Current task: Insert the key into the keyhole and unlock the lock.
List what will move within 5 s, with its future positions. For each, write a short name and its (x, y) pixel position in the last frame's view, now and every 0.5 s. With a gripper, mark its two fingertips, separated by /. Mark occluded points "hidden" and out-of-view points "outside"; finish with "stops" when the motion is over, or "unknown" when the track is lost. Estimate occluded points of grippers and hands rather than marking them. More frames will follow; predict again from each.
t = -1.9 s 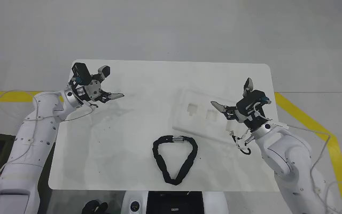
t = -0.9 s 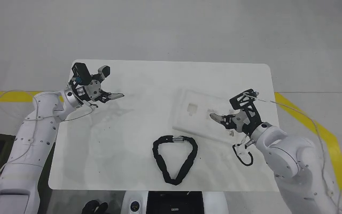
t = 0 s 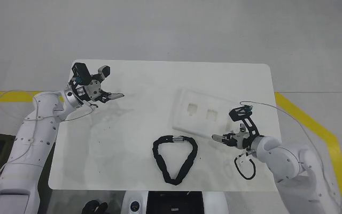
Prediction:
small metal key: (232, 133) (232, 133) (232, 133) (233, 133) (238, 129) (223, 125) (218, 121) stops
robot's left gripper: (108, 67)/(123, 96) (108, 67)/(123, 96) (108, 67)/(123, 96) (108, 67)/(123, 96) (108, 67)/(123, 96) (108, 67)/(123, 96) (108, 67)/(123, 96) (114, 69)/(128, 101) (153, 100)/(155, 135) (169, 122)/(163, 157) (171, 123)/(165, 156)
robot's right gripper: (211, 138)/(237, 129) (213, 136)/(234, 131) (223, 134)/(234, 132) (230, 133)/(231, 133) (237, 129)/(238, 129) (223, 124)/(223, 124) (218, 121)/(218, 121) stops

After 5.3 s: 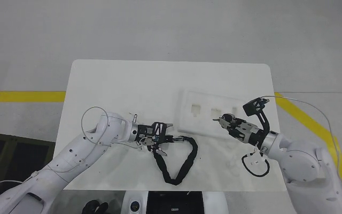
black chain lock: (175, 157) (175, 157) (175, 157) (175, 157) (175, 157) (175, 157) (175, 154) (174, 152) stops
small metal key: (217, 120) (217, 120) (217, 120) (217, 120) (217, 120) (216, 121) (209, 124) (201, 127) (193, 129) (187, 127) (186, 126)
robot's left gripper: (171, 123)/(165, 156) (174, 126)/(167, 159) (176, 130)/(169, 161) (177, 130)/(171, 157) (178, 131)/(173, 152) (178, 133)/(176, 146) (179, 137)/(179, 138) (178, 131)/(178, 132) (179, 128)/(179, 129) stops
robot's right gripper: (218, 120)/(219, 120) (218, 120)/(219, 120) (218, 120)/(219, 120) (218, 120)/(219, 120) (218, 120)/(219, 120) (218, 120)/(219, 120) (218, 120)/(219, 120) (213, 123)/(213, 122) (193, 130)/(193, 130) (186, 129)/(186, 129) (185, 128)/(186, 128)

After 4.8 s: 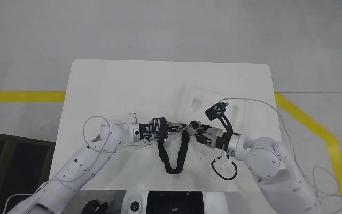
black chain lock: (174, 149) (174, 149) (174, 149) (173, 148) (172, 149) (171, 150) (171, 152) (172, 153) (172, 155) stops
robot's left gripper: (179, 127)/(179, 128) (179, 127)/(179, 128) (179, 126)/(179, 127) (180, 126)/(180, 127) (179, 126)/(179, 127) (174, 123)/(174, 124) (175, 129)/(175, 130) (177, 129)/(177, 130) (179, 131)/(179, 132) (179, 132)/(179, 133) (180, 134)/(180, 135)
robot's right gripper: (186, 128)/(186, 128) (185, 128)/(185, 128) (184, 128)/(184, 128) (182, 128)/(183, 128) (177, 131)/(186, 124) (181, 139)/(199, 114) (186, 155)/(193, 116) (189, 153)/(193, 112) (188, 138)/(187, 112) (189, 133)/(187, 115) (184, 132)/(183, 127)

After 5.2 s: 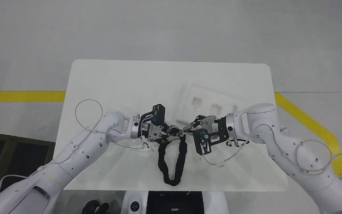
black chain lock: (173, 157) (173, 157) (172, 156) (169, 152) (164, 147) (153, 137) (152, 133) stops
small metal key: (186, 129) (185, 129) (182, 128) (176, 125) (166, 118) (153, 103) (159, 98) (167, 100) stops
robot's left gripper: (180, 134)/(180, 135) (180, 134)/(180, 135) (179, 132)/(179, 133) (177, 130)/(177, 131) (161, 122)/(161, 123) (145, 105)/(145, 106) (145, 93)/(150, 107) (125, 66)/(140, 94) (104, 52)/(125, 79) stops
robot's right gripper: (183, 131)/(183, 130) (183, 132)/(183, 132) (177, 133)/(178, 132) (175, 132)/(176, 131) (179, 145)/(187, 112) (192, 133)/(207, 103) (201, 134)/(216, 106) (214, 119)/(235, 94) (236, 102)/(268, 82) stops

